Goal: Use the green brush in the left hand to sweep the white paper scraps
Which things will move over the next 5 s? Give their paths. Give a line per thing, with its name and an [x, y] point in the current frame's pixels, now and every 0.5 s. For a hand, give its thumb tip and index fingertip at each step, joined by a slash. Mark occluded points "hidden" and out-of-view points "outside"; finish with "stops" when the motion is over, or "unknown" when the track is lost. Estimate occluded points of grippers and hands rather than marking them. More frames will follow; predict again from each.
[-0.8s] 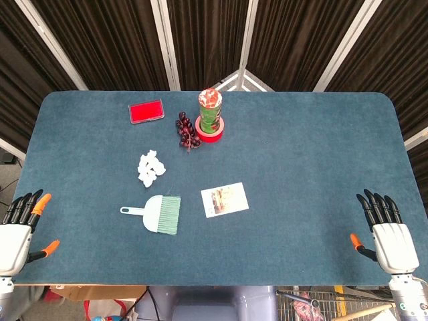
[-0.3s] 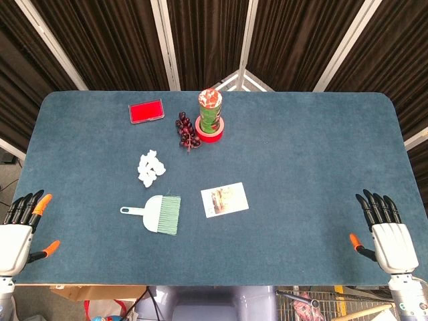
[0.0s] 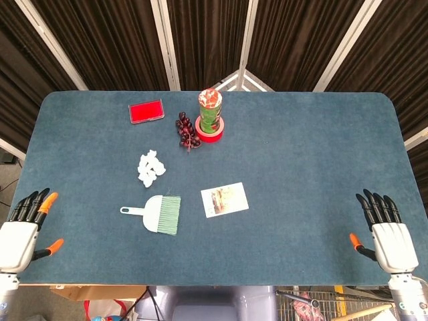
green hand brush: [156, 214] [156, 214] [156, 214] [156, 214] [156, 214] [157, 213] [173, 189] [175, 179] [126, 165] [117, 163] [136, 171]
white paper scrap: [152, 157] [152, 157] [152, 157] [152, 157] [152, 157] [152, 157] [152, 157] [152, 157] [140, 156] [137, 154] [143, 151]
white paper scrap: [144, 165] [144, 165] [144, 165] [144, 165] [144, 165] [144, 165] [144, 165] hidden hidden [126, 165] [129, 165]
white paper scrap: [159, 169] [159, 169] [159, 169] [159, 169] [159, 169] [159, 169] [159, 169] [159, 169] [151, 172] [146, 174] hidden
white paper scrap: [147, 178] [147, 178] [147, 178] [147, 178] [147, 178] [147, 178] [147, 178] hidden hidden [121, 179] [124, 179]
left robot hand: [62, 240]/[57, 193] [94, 221]/[94, 206] [113, 219]/[114, 205] [128, 218]/[130, 204] [131, 219]/[133, 206] [131, 213]/[132, 204] [146, 190]/[148, 181] [152, 180]/[152, 171] [100, 170]/[99, 160] [90, 168]/[90, 158] [111, 173]/[112, 164]

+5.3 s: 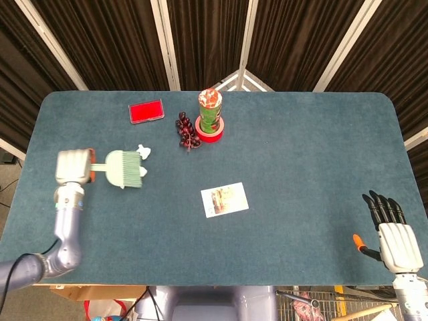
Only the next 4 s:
green hand brush: [118, 169] [62, 150] [115, 153] [139, 154] [96, 153] [84, 166] [117, 199] [139, 226] [138, 226]
white paper scrap: [144, 152] [146, 153] [146, 153] hidden hidden [118, 150] stops
white paper scrap: [140, 172] [119, 164] [119, 164] [119, 164] hidden [119, 164] stops
white paper scrap: [123, 179] [100, 185] [93, 192] hidden [98, 187] hidden hidden [98, 187] [98, 187]
left robot hand: [93, 172]/[94, 162] [33, 163]/[29, 153] [89, 160]/[87, 150] [114, 160]/[114, 151] [71, 162]/[69, 153] [56, 175]/[53, 165] [87, 206]/[87, 192] [101, 230]/[100, 201] [88, 227]/[84, 179]
right robot hand: [354, 235]/[363, 195] [348, 237]/[355, 197] stops

